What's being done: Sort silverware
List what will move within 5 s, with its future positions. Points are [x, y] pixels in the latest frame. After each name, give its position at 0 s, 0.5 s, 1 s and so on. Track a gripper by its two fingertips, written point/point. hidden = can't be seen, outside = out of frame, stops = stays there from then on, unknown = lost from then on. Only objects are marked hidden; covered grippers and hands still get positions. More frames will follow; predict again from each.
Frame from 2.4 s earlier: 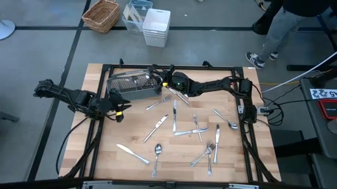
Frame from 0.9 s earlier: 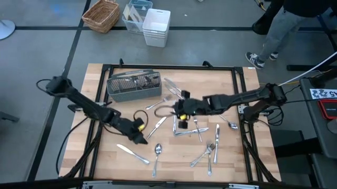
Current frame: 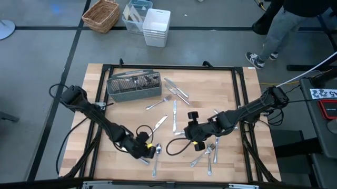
silver spoon: [156, 160] [156, 160] [156, 160] [156, 160] [155, 158] [157, 151] [160, 145] hidden hidden hidden hidden
silver table knife: [133, 154] [133, 154] [133, 154] [133, 154] [133, 153] [129, 151] [125, 150] stops
robot's left gripper: [151, 154]/[154, 155] [156, 160]/[158, 161] [155, 158]/[158, 159] [156, 156]/[158, 158] [152, 153]/[154, 154] [155, 151]/[155, 152] [164, 127]/[165, 127] [165, 78]/[165, 78] [159, 70]/[160, 70] [156, 76]/[156, 77] [156, 78]/[158, 80]
robot's right gripper: [185, 135]/[185, 130] [187, 135]/[186, 130] [187, 135]/[186, 130] [187, 135]/[186, 130] [187, 135]/[186, 130] [193, 132]/[192, 127] [203, 115]/[203, 110] [210, 112]/[211, 107] [198, 126]/[198, 121] [196, 128]/[196, 123] [199, 125]/[200, 121]

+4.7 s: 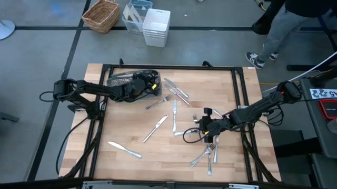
robot's left gripper: [155, 77]/[156, 77] [156, 78]/[159, 80] [151, 77]/[154, 80] [150, 103]/[151, 106] [155, 117]/[156, 121] [161, 126]/[162, 129] [160, 125]/[161, 129] stops
robot's right gripper: [196, 128]/[196, 123] [201, 124]/[203, 120] [202, 124]/[204, 120] [201, 124]/[202, 120] [197, 128]/[198, 123] [206, 140]/[208, 137] [215, 142]/[219, 140] [215, 144]/[219, 143] [216, 144]/[220, 143] [218, 142]/[219, 142] [218, 141]/[219, 141]

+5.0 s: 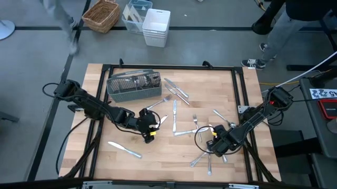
silver table knife: [218, 143] [216, 138] [211, 132] [201, 115] [180, 93] [164, 85] hidden hidden hidden hidden hidden
robot's left gripper: [158, 124]/[159, 129] [156, 124]/[157, 128] [146, 120]/[148, 125] [138, 119]/[140, 123] [134, 123]/[137, 127] [135, 122]/[137, 125] [133, 125]/[135, 129] [132, 128]/[134, 132] [132, 128]/[133, 132] [132, 128]/[134, 132] [135, 125]/[137, 129]
robot's right gripper: [218, 141]/[219, 141] [216, 138]/[218, 138] [211, 132]/[212, 132] [200, 117]/[201, 116] [179, 92]/[180, 91] [154, 83]/[154, 81] [125, 84]/[125, 82] [127, 81]/[128, 79] [128, 82]/[128, 81] [128, 84]/[129, 79] [137, 84]/[138, 78]

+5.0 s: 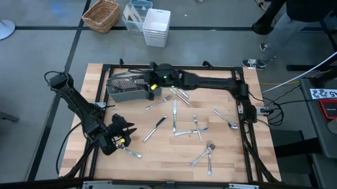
silver table knife: [156, 128] [156, 128] [156, 128] [156, 128] [155, 129] [153, 128] [152, 128] [153, 127] [150, 117] [139, 99] [130, 88]
robot's left gripper: [135, 125]/[137, 129] [150, 126]/[151, 130] [154, 132]/[156, 136] [154, 125]/[156, 129] [153, 126]/[156, 130] [149, 127]/[151, 131] [150, 129]/[151, 130] [152, 128]/[152, 129] [154, 118]/[155, 119] [140, 90]/[141, 91] [129, 80]/[130, 81]
robot's right gripper: [137, 84]/[138, 78] [174, 94]/[174, 88] [197, 101]/[198, 95] [209, 107]/[211, 102] [205, 119]/[206, 114] [202, 122]/[203, 118] stops

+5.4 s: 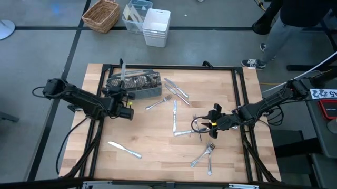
silver table knife: [123, 79] [123, 103] [123, 127] [123, 132] [123, 132] [123, 132] [123, 132] [123, 132] [121, 132] [124, 130] [136, 125]
silver table knife: [125, 150] [125, 150] [124, 150] [124, 150] [124, 150] [124, 150] [124, 150] [124, 150] [122, 156] stops
robot's left gripper: [123, 81]/[124, 81] [124, 81]/[124, 81] [135, 100]/[135, 100] [124, 135]/[124, 135] [117, 135]/[121, 135] [120, 136]/[124, 135] [120, 133]/[124, 132] [120, 134]/[124, 133] [121, 132]/[122, 132] [124, 130]/[125, 130] [137, 126]/[138, 126]

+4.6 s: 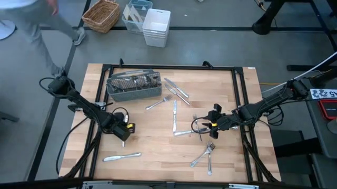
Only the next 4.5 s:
silver table knife: [125, 130] [138, 123] [136, 105] [125, 81] [121, 83] [127, 85] [132, 86] [137, 87] stops
robot's left gripper: [127, 130]/[127, 130] [139, 125]/[140, 125] [141, 108]/[141, 108] [126, 82]/[127, 82] [124, 80]/[125, 80] [127, 86]/[129, 87] [129, 90]/[133, 92] [134, 91]/[137, 94] [147, 104]/[148, 107] [152, 110]/[154, 114]
robot's right gripper: [202, 124]/[203, 119] [202, 124]/[203, 119] [202, 124]/[203, 119] [202, 124]/[203, 119] [202, 124]/[203, 119] [202, 124]/[203, 119] [202, 124]/[203, 119] [200, 125]/[201, 120] [195, 126]/[197, 122] [197, 124]/[200, 122]

